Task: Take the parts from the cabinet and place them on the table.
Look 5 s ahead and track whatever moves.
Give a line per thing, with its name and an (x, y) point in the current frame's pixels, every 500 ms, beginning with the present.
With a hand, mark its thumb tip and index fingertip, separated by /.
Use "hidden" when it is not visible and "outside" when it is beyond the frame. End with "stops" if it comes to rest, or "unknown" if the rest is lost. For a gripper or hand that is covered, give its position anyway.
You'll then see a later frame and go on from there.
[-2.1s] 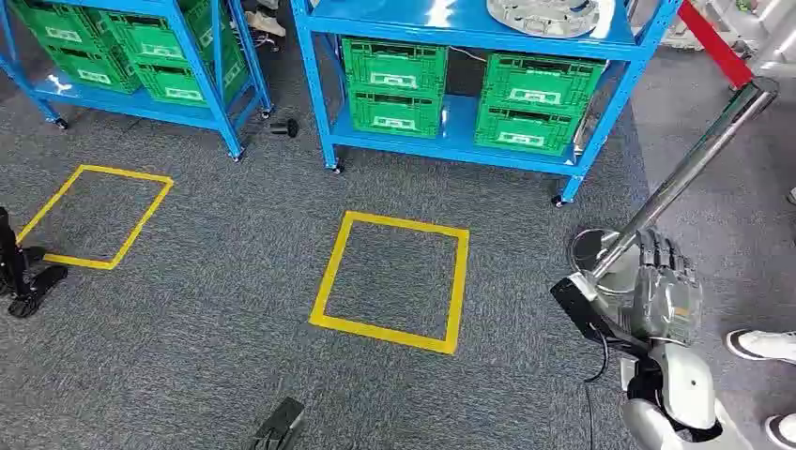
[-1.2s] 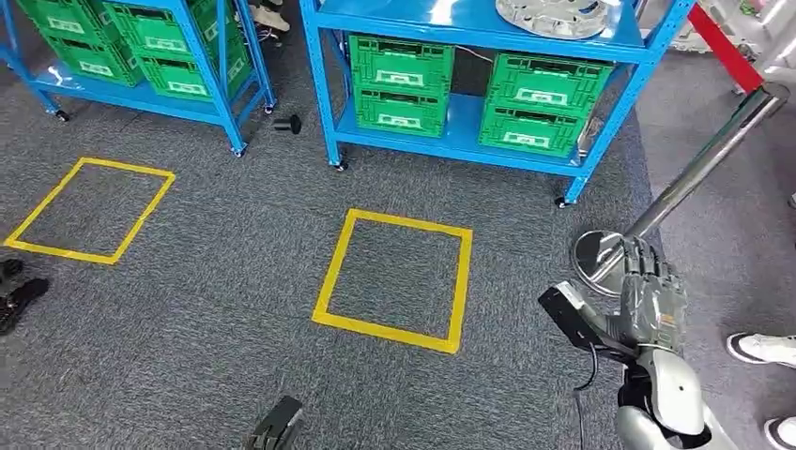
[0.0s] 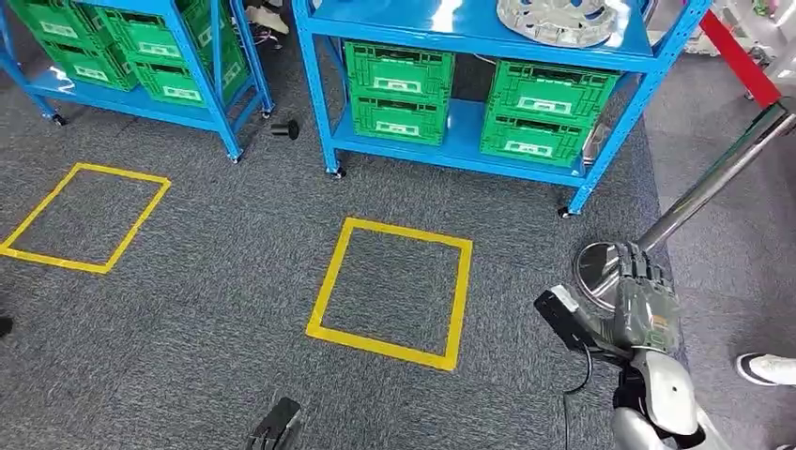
grey plastic wheel cover: (557, 12) (541, 10) (542, 17) (546, 24) (554, 34) (551, 40) (559, 48) (557, 54) (561, 64) (559, 72) (568, 85)
right robot hand: (573, 305)/(623, 242) (570, 300)/(619, 239) (564, 302)/(612, 240) (557, 305)/(603, 241) (548, 306)/(593, 242) (560, 306)/(608, 245) (564, 299)/(612, 240) (569, 298)/(617, 239) (567, 298)/(615, 240) (571, 313)/(621, 253) (571, 316)/(622, 256)

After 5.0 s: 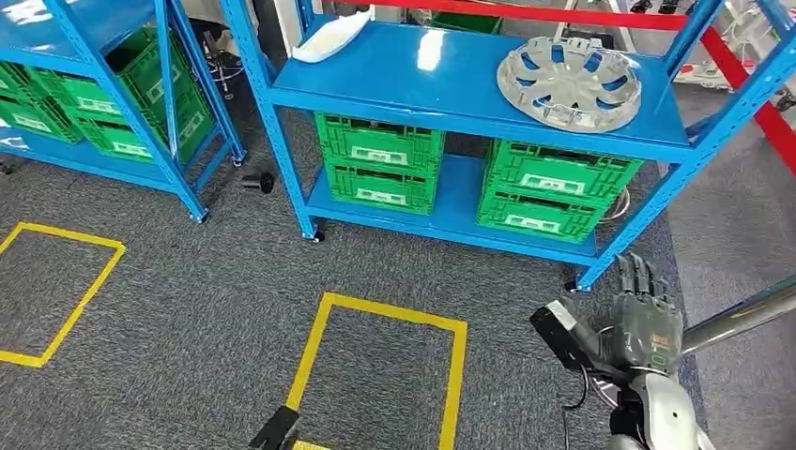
grey plastic wheel cover: (568, 85) (554, 99) (561, 110) (574, 122) (576, 132) (564, 143) (566, 159) (567, 175) (567, 191) (573, 208) (564, 220)
right robot hand: (571, 316)/(622, 256) (564, 315)/(612, 254) (562, 311)/(610, 250) (562, 309)/(611, 249) (561, 307)/(608, 246) (564, 312)/(613, 253) (561, 310)/(608, 251) (562, 311)/(609, 252) (568, 313)/(616, 255) stops

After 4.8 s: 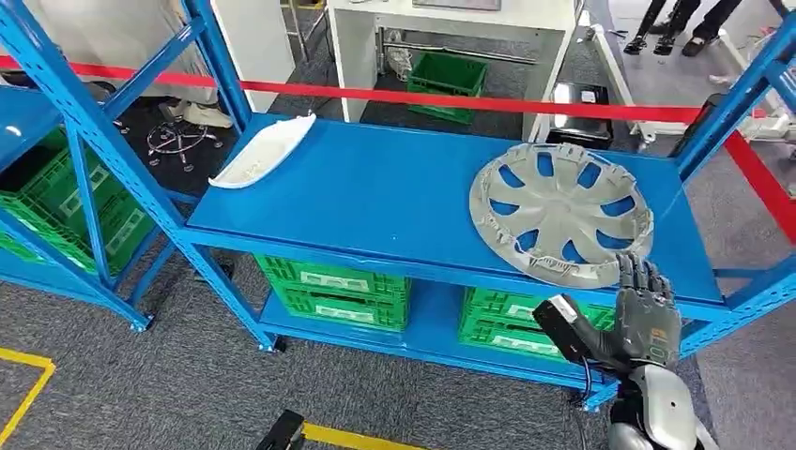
grey plastic wheel cover: (561, 215) (569, 229) (578, 242) (577, 255) (574, 264) (577, 267) (578, 269) (578, 271) (608, 277) (613, 282) (612, 267)
right robot hand: (572, 312)/(622, 255) (571, 312)/(620, 254) (570, 311)/(618, 254) (563, 313)/(603, 259) (545, 315)/(575, 264) (519, 315)/(541, 264) (524, 316)/(551, 268) (531, 318)/(558, 273) (547, 316)/(558, 286) (553, 317)/(560, 297) (566, 302)/(572, 285)

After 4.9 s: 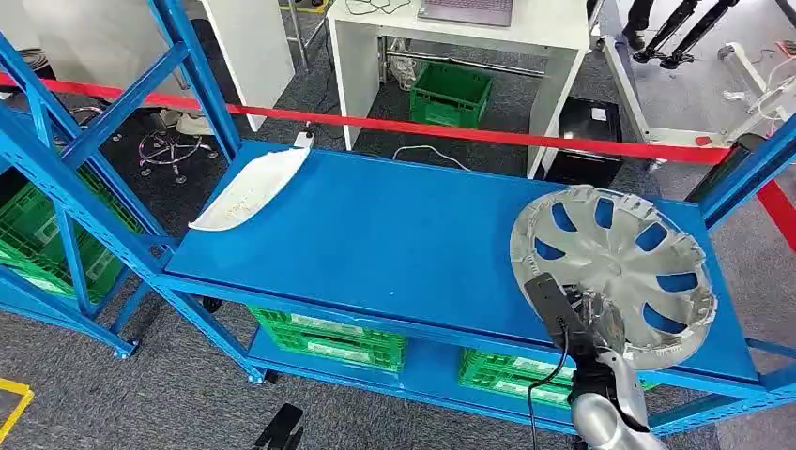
grey plastic wheel cover: (613, 276) (609, 231) (562, 209) (511, 229) (469, 245) (463, 248) (458, 250) (426, 256) (415, 268) (445, 281) (427, 286)
right robot hand: (563, 310)/(570, 291) (575, 273)/(583, 262) (575, 261)/(585, 257) (561, 269)/(562, 264) (550, 276)/(542, 271) (545, 280)/(537, 274) (540, 285)/(532, 278) (522, 304)/(515, 293) (511, 316)/(504, 302) (507, 318)/(500, 307) (496, 324)/(488, 311)

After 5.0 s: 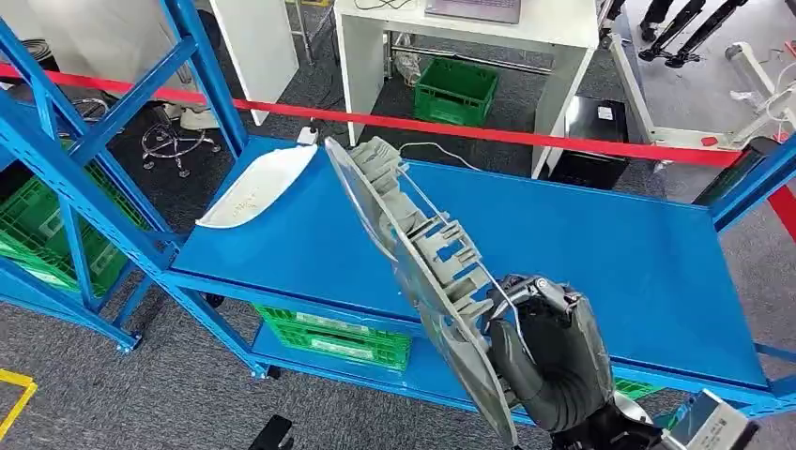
grey plastic wheel cover: (427, 286) (426, 287) (422, 289) (433, 292) (439, 295) (443, 295) (437, 297) (435, 295) (443, 295) (449, 299) (450, 296)
right robot hand: (496, 324)/(488, 311) (489, 321)/(481, 308) (488, 322)/(480, 309) (493, 324)/(486, 312) (500, 332)/(491, 319) (505, 332)/(496, 319) (504, 330)/(495, 319) (504, 326)/(496, 315) (508, 327)/(501, 315) stops

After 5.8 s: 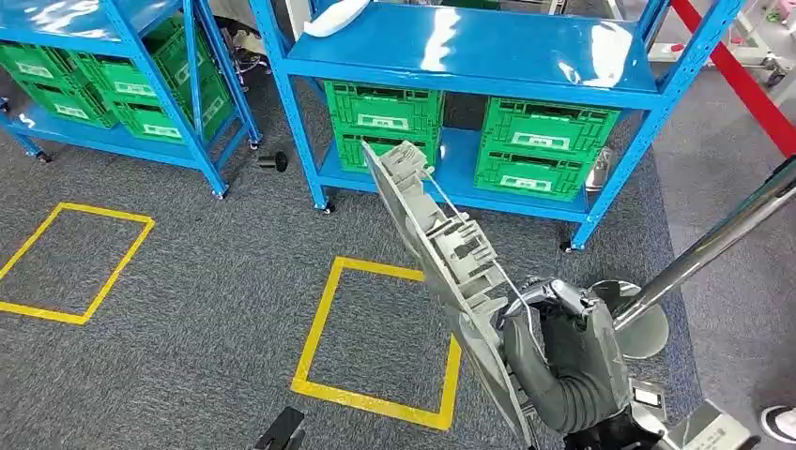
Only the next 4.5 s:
grey plastic wheel cover: (451, 291) (444, 296) (448, 294) (447, 289) (420, 297) (405, 298) (402, 303) stops
right robot hand: (511, 322)/(502, 312) (511, 325)/(502, 315) (509, 324)/(501, 314) (506, 321)/(500, 310) (479, 326)/(474, 313) (462, 326)/(459, 312) (459, 327)/(456, 313) (456, 329)/(454, 315) (469, 332)/(466, 319) (463, 329)/(460, 316)

